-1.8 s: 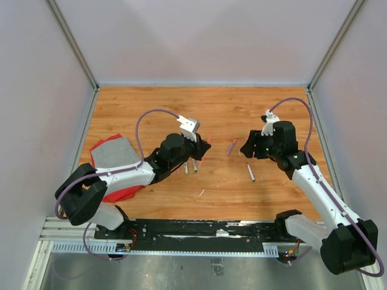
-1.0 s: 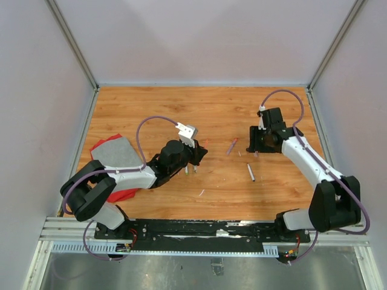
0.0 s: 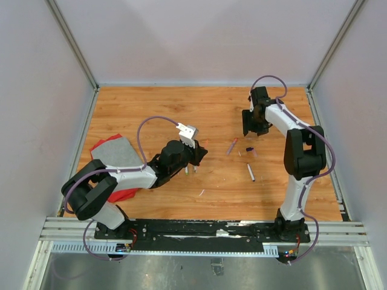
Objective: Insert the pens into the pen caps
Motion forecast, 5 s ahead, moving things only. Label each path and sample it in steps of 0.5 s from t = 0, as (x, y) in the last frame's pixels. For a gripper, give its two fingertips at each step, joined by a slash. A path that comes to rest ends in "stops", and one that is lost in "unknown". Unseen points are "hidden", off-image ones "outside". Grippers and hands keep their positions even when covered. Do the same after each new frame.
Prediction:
orange pen: (202, 155) (202, 155) (202, 155) (200, 154) (191, 151) (181, 148) (177, 146) stops
clear pen cap: (251, 138) (251, 139) (251, 139) (250, 139) hidden hidden hidden hidden (220, 184) stops
robot's left gripper: (206, 150)/(206, 150) (206, 150)/(206, 150) (206, 150)/(206, 150) (206, 150)/(206, 150) (203, 148)/(203, 148) (180, 143)/(180, 143) stops
robot's right gripper: (245, 135)/(258, 135) (244, 138)/(255, 138) (244, 139)/(254, 140) (246, 139)/(252, 139) (243, 138)/(249, 137) (225, 173)/(230, 169) (220, 189)/(225, 181) (216, 182)/(226, 172) (212, 179)/(226, 181) (217, 182)/(227, 186) (219, 183)/(225, 186)

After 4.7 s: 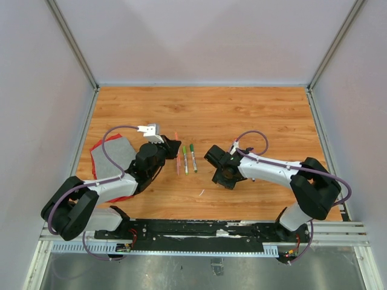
orange pen: (178, 147) (178, 148) (179, 149) (179, 149) (188, 153) (198, 157) (203, 159) (207, 160) stops
clear pen cap: (220, 184) (220, 184) (220, 184) (220, 184) hidden hidden hidden hidden hidden hidden (215, 143)
robot's left gripper: (179, 141)/(179, 141) (179, 141)/(180, 141) (180, 142)/(180, 142) (180, 142)/(180, 142) (185, 143)/(185, 143) (202, 150)/(203, 150) (209, 154)/(209, 154) (213, 156)/(214, 156) stops
robot's right gripper: (218, 182)/(226, 186) (220, 183)/(225, 186) (221, 183)/(226, 185) (221, 183)/(224, 184) (227, 180)/(228, 180) (232, 162)/(234, 162) (235, 152)/(236, 152) (228, 138)/(229, 138) (222, 137)/(222, 137) (220, 138)/(220, 138) (215, 141)/(216, 141)

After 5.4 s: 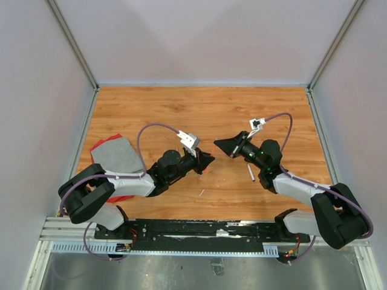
clear pen cap: (215, 143) (215, 141) (215, 142) (215, 142) (216, 141) (216, 142) (215, 144) (216, 143) (215, 146) (213, 151) (213, 150)
robot's right gripper: (215, 141)/(215, 141) (216, 140)/(216, 140) (216, 140)/(216, 140) (216, 141)/(216, 141) (217, 139)/(218, 139) (217, 141)/(218, 141) (216, 143)/(216, 143) (216, 141)/(217, 141) (215, 145)/(215, 145) (213, 150)/(214, 150) (209, 156)/(214, 155)

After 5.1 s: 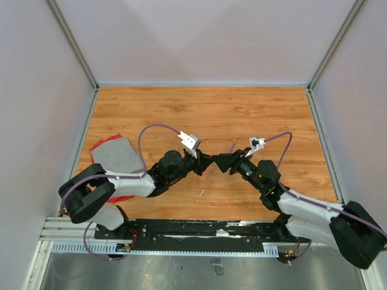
orange pen: (209, 161) (209, 161) (209, 161) (209, 163) (209, 165) (205, 173) (203, 177) (203, 179) (204, 180) (207, 174) (209, 168)
clear pen cap: (213, 149) (215, 149) (215, 149) (215, 150) (214, 153) (211, 161) (209, 165) (209, 167) (210, 168) (211, 162) (212, 156)
robot's left gripper: (213, 158)/(214, 159) (213, 158)/(214, 158) (213, 158)/(214, 158) (213, 158)/(214, 158) (213, 161)/(214, 161) (211, 166)/(211, 167) (209, 171)/(209, 171) (207, 174)/(208, 174) (209, 175)/(209, 176) (207, 177)/(208, 177) (211, 165)/(212, 166)
robot's right gripper: (213, 155)/(219, 154) (221, 141)/(231, 141) (210, 142)/(216, 142) (211, 144)/(213, 144) (212, 149)/(214, 148) (210, 155)/(211, 155) (208, 159)/(209, 159) (207, 163)/(208, 164) (207, 165)/(209, 165) (206, 166)/(208, 166) (206, 161)/(212, 160)

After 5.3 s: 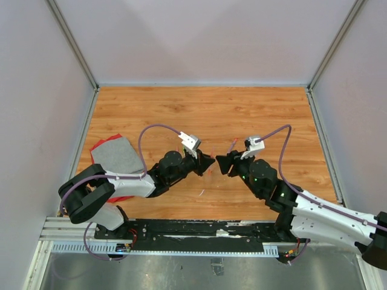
orange pen: (211, 164) (213, 159) (208, 159) (202, 160) (200, 161) stops
robot's left gripper: (214, 158)/(214, 159) (219, 146)/(219, 146) (208, 151)/(209, 151) (201, 153)/(202, 153) (198, 155)/(201, 154) (198, 153)/(203, 152) (197, 142)/(202, 143) stops
robot's right gripper: (217, 156)/(226, 154) (230, 166)/(243, 163) (242, 169)/(256, 167) (243, 175)/(256, 172) (243, 176)/(256, 173) (242, 177)/(256, 174) (240, 161)/(258, 161) (228, 143)/(244, 147) (230, 137)/(246, 142) (230, 135)/(244, 141) (229, 136)/(243, 141)

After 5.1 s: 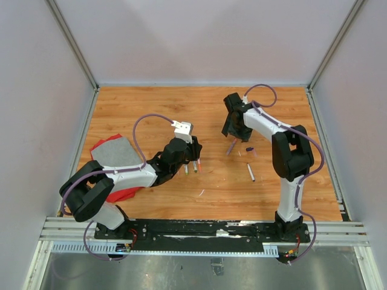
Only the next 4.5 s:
purple pen with orange tip: (232, 146) (232, 146) (232, 146) (230, 146) (226, 147) (222, 148) (217, 147) (211, 141) (210, 141) (207, 142)
robot's left gripper: (195, 144)/(201, 145) (196, 144)/(202, 146) (196, 145)/(202, 146) (196, 145)/(202, 146) (196, 145)/(202, 146) (199, 146)/(206, 148) (201, 147)/(209, 150) (205, 149)/(212, 152) (206, 150)/(212, 153) (207, 151)/(211, 152)
robot's right gripper: (228, 136)/(242, 141) (229, 140)/(241, 144) (228, 142)/(237, 146) (230, 143)/(234, 145) (232, 145)/(234, 145) (227, 144)/(229, 144) (217, 143)/(218, 144) (211, 138)/(212, 138) (209, 138)/(210, 138) (206, 141)/(207, 141)

